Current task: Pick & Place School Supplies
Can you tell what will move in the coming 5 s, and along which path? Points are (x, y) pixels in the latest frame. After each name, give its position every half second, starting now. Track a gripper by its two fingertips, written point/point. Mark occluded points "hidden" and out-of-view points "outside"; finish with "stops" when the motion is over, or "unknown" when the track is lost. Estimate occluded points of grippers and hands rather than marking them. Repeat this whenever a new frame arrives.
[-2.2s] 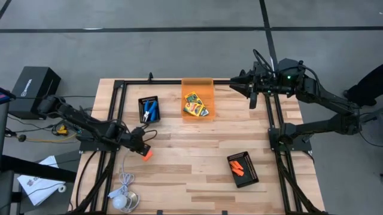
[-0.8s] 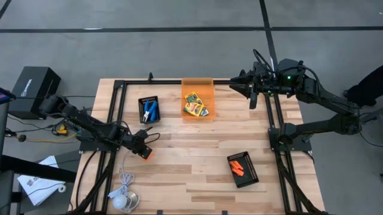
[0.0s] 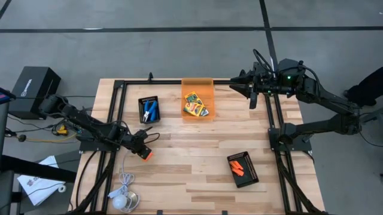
orange eraser: (147, 156) (146, 156) (148, 158) hidden hidden hidden (148, 159) (148, 159) (149, 160) (153, 153) (154, 146)
robot's left gripper: (145, 154)/(145, 154) (141, 154)/(141, 154) (141, 153)/(141, 153) (145, 158)/(148, 160) (145, 161)/(151, 165) (145, 158)/(152, 161) (144, 158)/(151, 160) (144, 158)/(151, 159) (148, 160)/(151, 161) (154, 160)/(155, 160) (192, 119)/(192, 120)
robot's right gripper: (229, 86)/(230, 80) (229, 86)/(230, 80) (229, 86)/(230, 80) (229, 84)/(230, 79) (229, 84)/(230, 79) (229, 85)/(230, 79) (229, 85)/(230, 80) (229, 89)/(229, 83) (230, 85)/(231, 80) (232, 75)/(234, 70) (236, 66)/(238, 62)

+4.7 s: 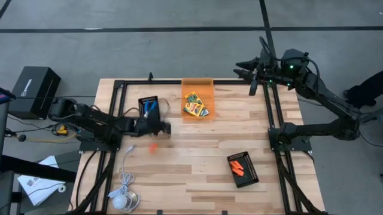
robot's left gripper: (169, 124)/(169, 124) (200, 119)/(200, 119) (165, 124)/(165, 124) (142, 122)/(142, 122) (149, 138)/(149, 138) (159, 143)/(159, 143) (160, 142)/(160, 142) (155, 146)/(155, 146) stops
robot's right gripper: (233, 70)/(235, 65) (233, 75)/(234, 71) (218, 99)/(218, 96) (192, 123)/(192, 123) (188, 116)/(188, 116) (189, 115)/(189, 115) (189, 115)/(189, 115) stops

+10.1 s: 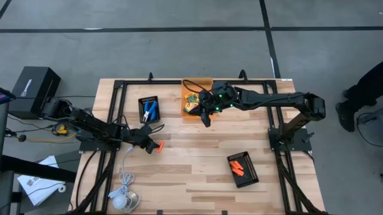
robot's left gripper: (156, 147)/(156, 147) (156, 148)/(156, 148) (156, 147)/(156, 147) (156, 147)/(156, 147) (152, 148)/(152, 148) (153, 148)/(153, 148) (163, 129)/(163, 129) (150, 114)/(150, 114) (138, 105)/(138, 105) stops
robot's right gripper: (189, 113)/(189, 113) (189, 114)/(189, 114) (189, 114)/(189, 114) (189, 113)/(189, 113) (189, 112)/(189, 112) (192, 109)/(192, 109) (193, 127)/(193, 127) (168, 147)/(168, 147) (162, 151)/(162, 151) (163, 142)/(163, 142) (162, 148)/(162, 148)

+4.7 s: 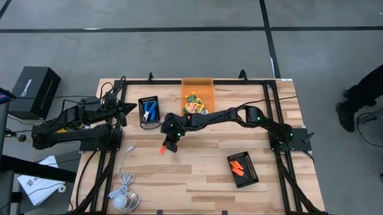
robot's left gripper: (137, 105)/(137, 105) (137, 104)/(137, 104) (137, 105)/(137, 105) (137, 105)/(137, 105) (137, 105)/(137, 105) (137, 105)/(137, 105) (137, 105)/(137, 105) (141, 117)/(141, 117) (153, 122)/(153, 122) (161, 131)/(163, 132) (162, 139)/(166, 141)
robot's right gripper: (163, 145)/(163, 145) (162, 148)/(162, 148) (163, 148)/(163, 148) (166, 149)/(166, 149) (166, 149)/(166, 149) (166, 147)/(166, 147) (173, 148)/(173, 148) (178, 143)/(178, 142) (182, 109)/(183, 106) (193, 87)/(194, 84) (196, 88)/(196, 84)

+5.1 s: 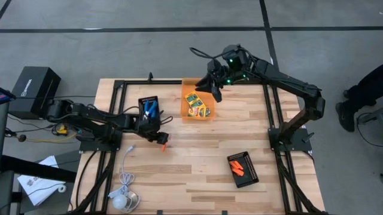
orange eraser: (163, 146) hidden hidden (188, 130) (212, 131) (230, 147) (244, 163) (242, 172) (244, 175) stops
robot's left gripper: (162, 139)/(167, 141) (161, 144)/(167, 146) (162, 147)/(166, 149) (190, 129)/(190, 129) (214, 130)/(214, 131) (243, 149)/(243, 150) (246, 165)/(246, 166) (246, 162)/(246, 166) (245, 123)/(243, 127) (171, 62)/(165, 69) (83, 84)/(82, 93)
robot's right gripper: (196, 89)/(196, 86) (196, 92)/(196, 88) (196, 92)/(196, 88) (203, 94)/(203, 90) (228, 91)/(228, 88) (237, 86)/(237, 82) (237, 86)/(238, 82) (237, 84)/(238, 81) (243, 79)/(243, 75) (263, 105)/(259, 100) (295, 112)/(291, 107)

